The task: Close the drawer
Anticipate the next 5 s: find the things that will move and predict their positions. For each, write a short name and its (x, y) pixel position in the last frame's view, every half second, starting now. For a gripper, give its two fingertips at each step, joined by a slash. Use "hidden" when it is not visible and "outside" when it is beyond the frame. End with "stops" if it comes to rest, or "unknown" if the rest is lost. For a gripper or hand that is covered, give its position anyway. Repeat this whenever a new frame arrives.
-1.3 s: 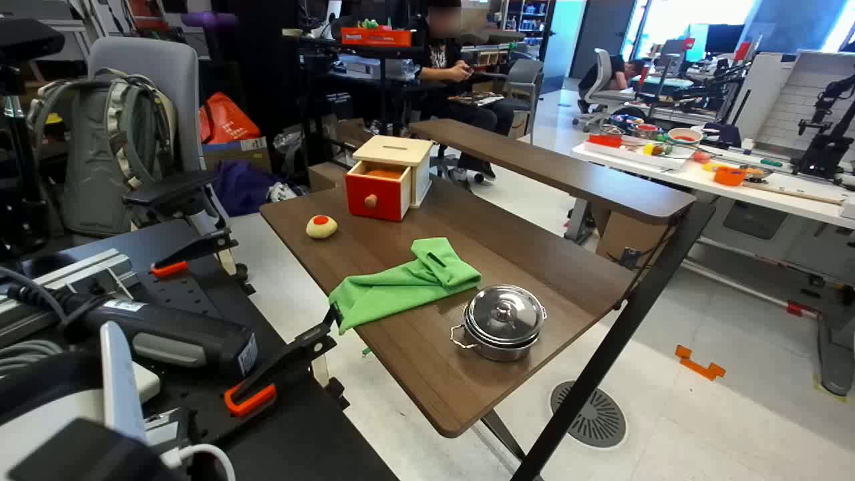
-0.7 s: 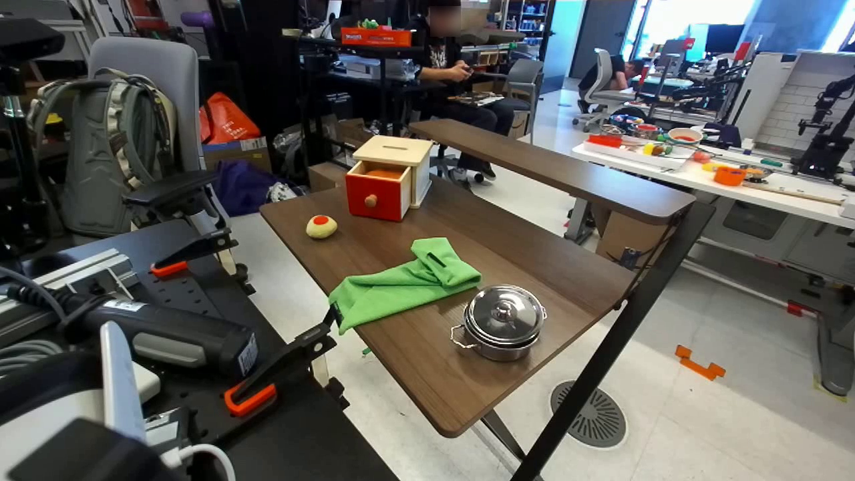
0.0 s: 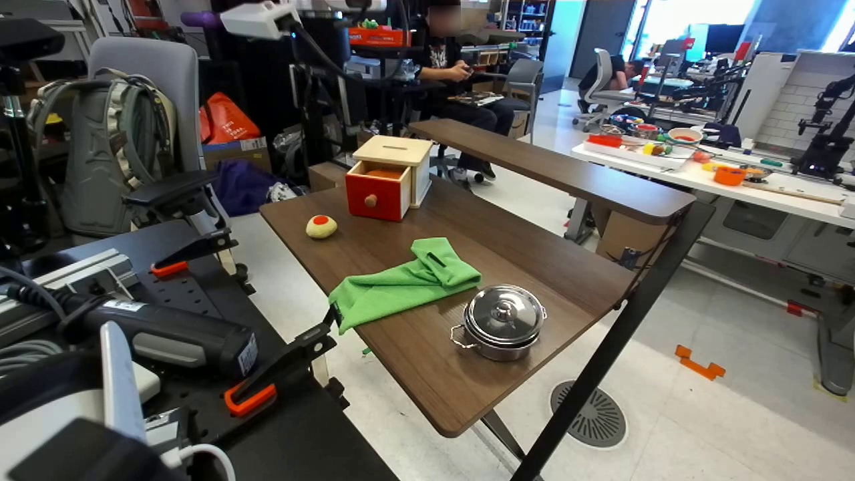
gripper: (353, 152)/(322, 140) (356, 213)/(325, 198) (363, 208)/(330, 193) (379, 214)/(341, 202) (384, 224)/(345, 219) (384, 214)/(345, 212) (384, 201)/(345, 197) (385, 199)/(346, 193) (376, 213)/(336, 205) (386, 207)/(347, 198) (388, 209)/(363, 205)

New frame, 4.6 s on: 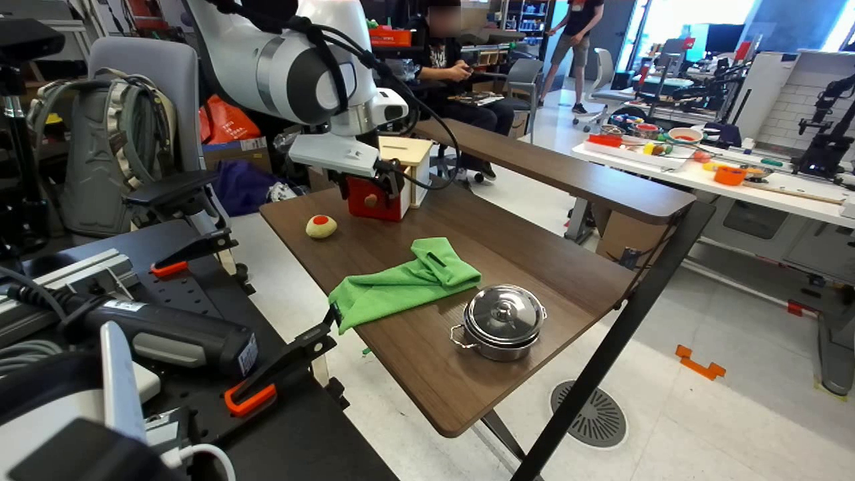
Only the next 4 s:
red wooden drawer: (378, 190) (378, 190) (380, 189) (382, 186) (386, 182) stops
gripper: (389, 205)/(350, 198) (386, 210)/(366, 207) (379, 212)/(368, 211) (381, 205)/(369, 204) (384, 199)/(373, 198) (389, 194)/(378, 193) (393, 194)/(377, 192) (400, 198)/(365, 193) (392, 202)/(355, 197)

